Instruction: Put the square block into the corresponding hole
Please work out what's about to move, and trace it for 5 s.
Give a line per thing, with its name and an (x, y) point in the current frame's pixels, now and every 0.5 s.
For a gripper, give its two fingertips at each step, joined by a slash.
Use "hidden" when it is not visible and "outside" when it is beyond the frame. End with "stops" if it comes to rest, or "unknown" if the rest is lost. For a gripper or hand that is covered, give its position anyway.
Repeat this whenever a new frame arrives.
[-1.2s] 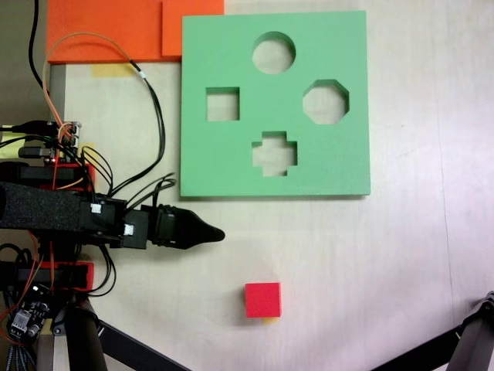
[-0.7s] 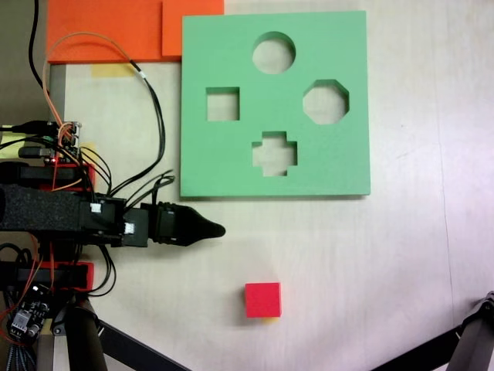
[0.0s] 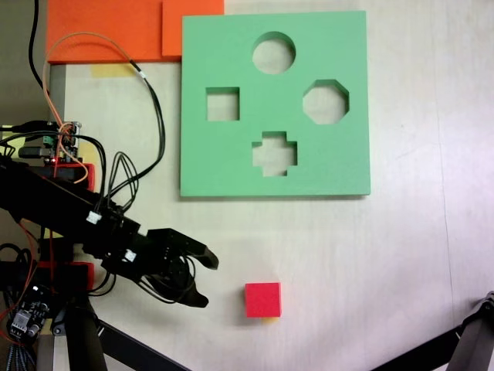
red square block: (263, 300) (263, 300) (263, 300) (263, 298) (263, 294) (253, 250) (228, 160) (219, 110) (221, 100) stops
gripper: (212, 304)/(218, 279) (228, 331)/(232, 295) (254, 330)/(252, 288) (269, 325)/(265, 284) (263, 313)/(265, 281) (242, 283)/(244, 254) (231, 171)/(229, 142) (215, 132)/(217, 104) (225, 118)/(224, 92) (231, 133)/(228, 95) (253, 148)/(220, 112)

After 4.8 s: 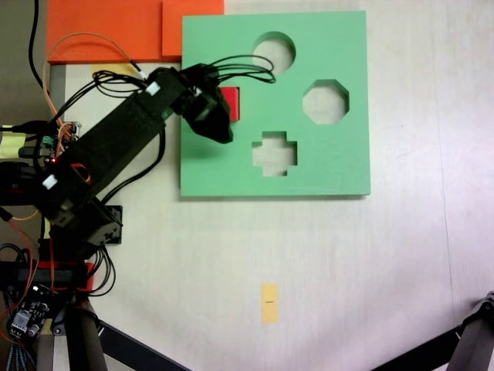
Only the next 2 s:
gripper: (237, 142)/(221, 97) (245, 174)/(214, 171) (244, 222)/(223, 226) (224, 223)/(204, 227) (223, 223)/(204, 227)

